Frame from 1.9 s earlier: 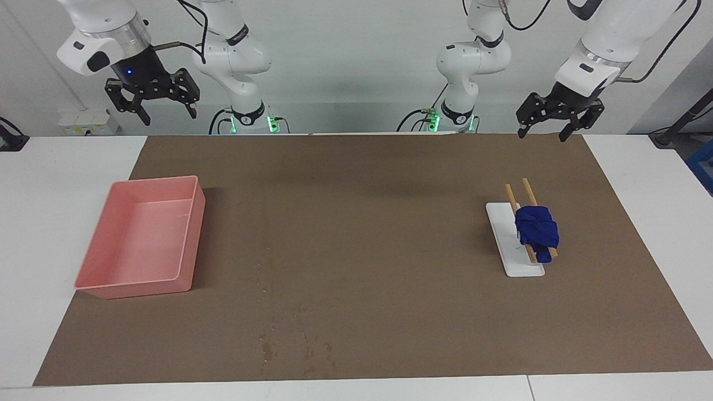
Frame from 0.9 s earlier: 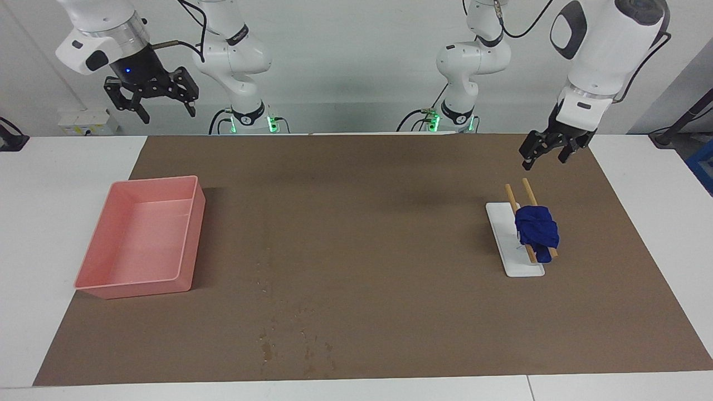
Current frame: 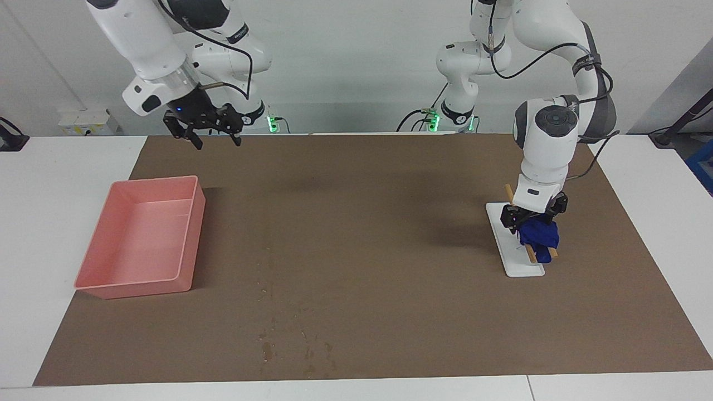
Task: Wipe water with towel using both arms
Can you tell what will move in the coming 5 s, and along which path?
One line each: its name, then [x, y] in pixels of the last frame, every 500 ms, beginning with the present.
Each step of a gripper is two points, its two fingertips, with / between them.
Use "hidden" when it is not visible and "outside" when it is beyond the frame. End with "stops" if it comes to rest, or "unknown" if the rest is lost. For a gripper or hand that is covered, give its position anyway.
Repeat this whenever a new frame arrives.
blue towel: [538, 231] [540, 234] [499, 224] [440, 218] [390, 214] [376, 209] [375, 200] [369, 194] [370, 194] [367, 195] [346, 197]
robot's left gripper: [517, 231]/[550, 222] [531, 226]/[542, 223] [517, 216]/[522, 212] [451, 209]/[451, 203] [394, 203]/[394, 197] [384, 197]/[384, 191] [383, 189]/[384, 183] [375, 179]/[377, 173] [374, 180]/[375, 175] [374, 182]/[376, 173] [389, 190]/[400, 172]
robot's right gripper: [203, 147]/[238, 144] [266, 173]/[292, 178] [308, 174]/[320, 191] [351, 174]/[356, 195] [366, 174]/[369, 196] [367, 175]/[370, 196] [367, 175]/[370, 197] [369, 180]/[371, 201] [377, 187]/[379, 199] [378, 191]/[380, 196] [351, 192]/[357, 194]

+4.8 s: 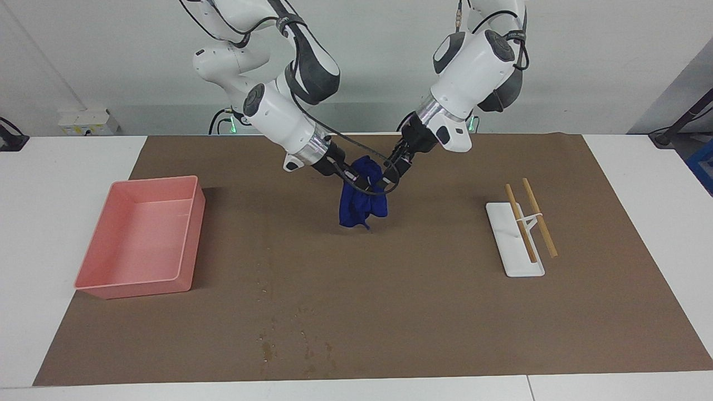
blue towel: [362, 193] [312, 205] [280, 224] [272, 247] [268, 264] [268, 265] [267, 254] [270, 233] [261, 208] [265, 196] [277, 205]
robot's left gripper: [382, 188]/[389, 169] [417, 198]/[442, 188] [480, 178]/[516, 176] [518, 163]/[556, 163] [517, 149]/[555, 149] [521, 148]/[559, 148] [519, 148]/[557, 148] [517, 148]/[555, 148] [512, 147]/[550, 148] [519, 147]/[557, 147] [522, 147]/[560, 147]
robot's right gripper: [366, 190]/[370, 193] [314, 199]/[321, 199] [276, 213]/[284, 210] [257, 247]/[264, 243] [262, 262]/[269, 257] [261, 264]/[267, 260] [259, 246]/[266, 243] [265, 216]/[272, 213] [254, 194]/[261, 191] [262, 183]/[268, 181] [285, 202]/[291, 199]

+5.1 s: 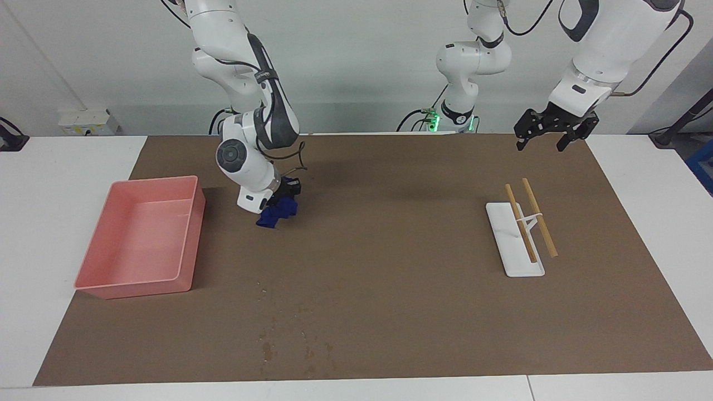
blue towel: [278, 206] [263, 213] [258, 214] [258, 210] [261, 207] [263, 205] [264, 218] [260, 235] [260, 239] [260, 242] [261, 245]
robot's right gripper: [287, 202]/[294, 199] [268, 208]/[274, 204] [262, 207]/[268, 204] [261, 201]/[267, 197] [265, 198]/[271, 195] [266, 193]/[272, 190] [269, 213]/[275, 210] [267, 233]/[274, 230] [271, 250]/[275, 248] stops

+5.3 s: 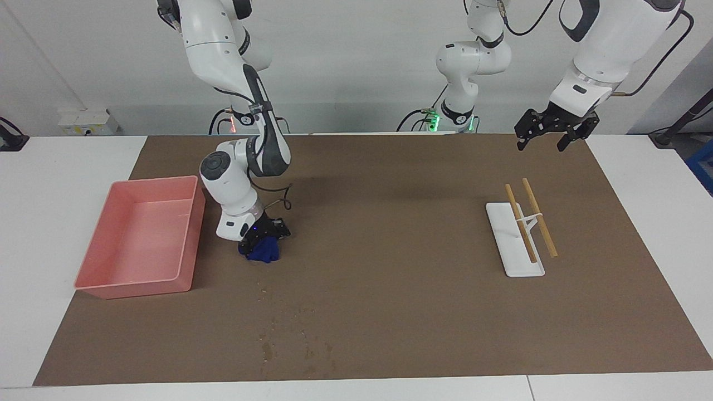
blue towel: [261, 247] [263, 270] [262, 271] [252, 268] [211, 225] [164, 192] [138, 209] [149, 224] [159, 237] stops
robot's right gripper: [271, 251]/[275, 249] [270, 270]/[274, 268] [268, 270]/[272, 267] [257, 264]/[262, 261] [212, 218]/[217, 215] [162, 178]/[167, 175] [135, 198]/[140, 194] [141, 217]/[146, 214] [127, 217]/[158, 197] [130, 164]/[172, 145] [164, 151]/[206, 137]

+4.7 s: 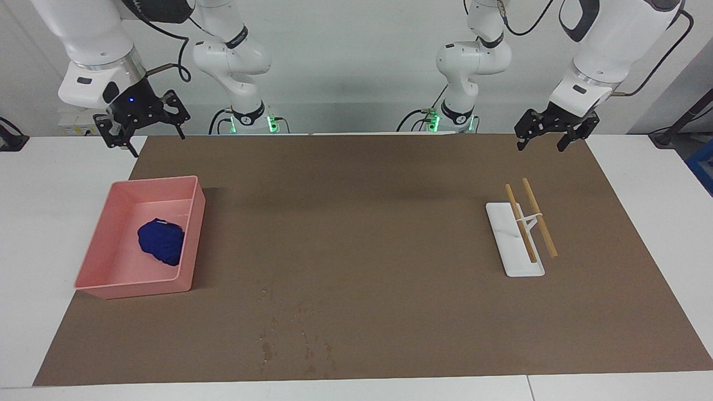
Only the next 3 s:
robot's right gripper: [136, 154]/[179, 138] [177, 149]/[219, 136] [168, 148]/[211, 136] [170, 144]/[212, 132] [173, 155]/[215, 143] [169, 153]/[210, 149] [161, 154]/[202, 151]

